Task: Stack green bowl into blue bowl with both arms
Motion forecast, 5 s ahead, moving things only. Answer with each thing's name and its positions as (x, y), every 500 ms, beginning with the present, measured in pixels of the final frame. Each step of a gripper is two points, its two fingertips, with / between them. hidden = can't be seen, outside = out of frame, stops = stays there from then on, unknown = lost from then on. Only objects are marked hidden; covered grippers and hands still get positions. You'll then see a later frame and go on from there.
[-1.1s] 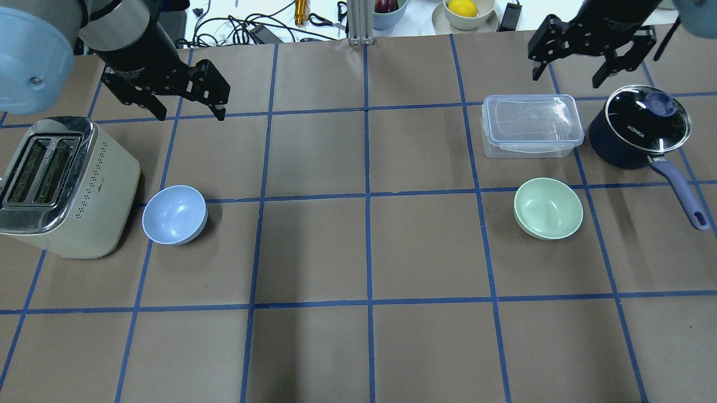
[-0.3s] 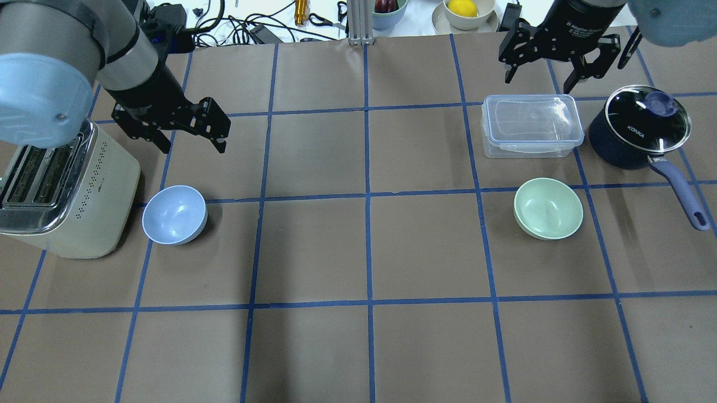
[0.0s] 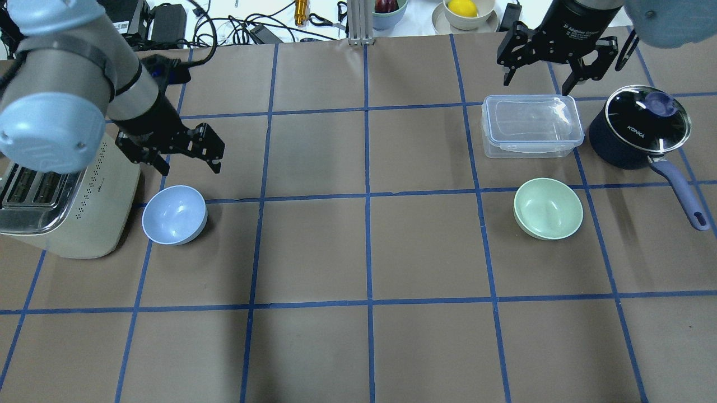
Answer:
blue bowl: (175, 215) (175, 215) (175, 214) (201, 200) (275, 180) (338, 188) (354, 190) stops
green bowl: (548, 208) (548, 208) (548, 208) (548, 208) (548, 208) (548, 208) (548, 208) (546, 201) (542, 190) (468, 130) (393, 143)
robot's left gripper: (169, 185)/(215, 182) (183, 218)/(222, 215) (190, 217)/(213, 216) (225, 195)/(227, 195) (308, 174)/(310, 174) (365, 177)/(367, 177) (380, 181)/(382, 181) (355, 161)/(381, 152) (258, 122)/(301, 114) (199, 119)/(249, 116) (183, 132)/(236, 129)
robot's right gripper: (508, 83)/(561, 92) (508, 84)/(561, 93) (512, 91)/(567, 97) (511, 107)/(565, 111) (542, 132)/(589, 132) (558, 169)/(601, 168) (554, 192)/(593, 192) (562, 203)/(573, 203) (568, 186)/(570, 186) (502, 135)/(504, 135) (418, 153)/(420, 154)

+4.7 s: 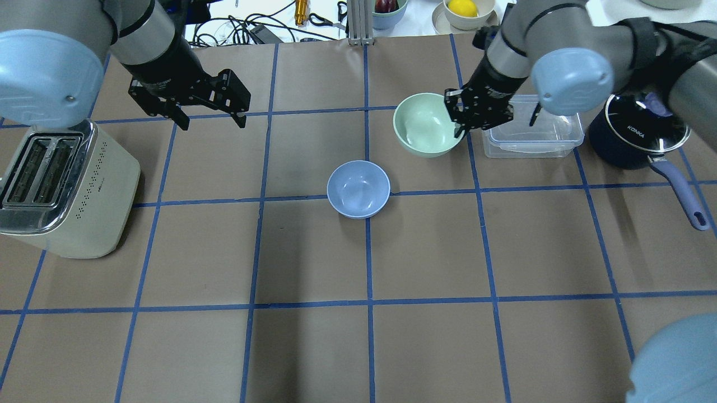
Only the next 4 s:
green bowl: (429, 124) (374, 155) (356, 178) (357, 181) stops
robot's left gripper: (190, 126)/(242, 123) (178, 138)/(233, 135) (167, 135)/(223, 134) stops
robot's right gripper: (457, 135)/(460, 136) (402, 164)/(404, 165) (387, 185)/(389, 185) (379, 168)/(404, 173) (404, 124)/(449, 138) (473, 103)/(531, 113) (490, 125)/(551, 133) (487, 127)/(543, 132) (505, 117)/(562, 123)

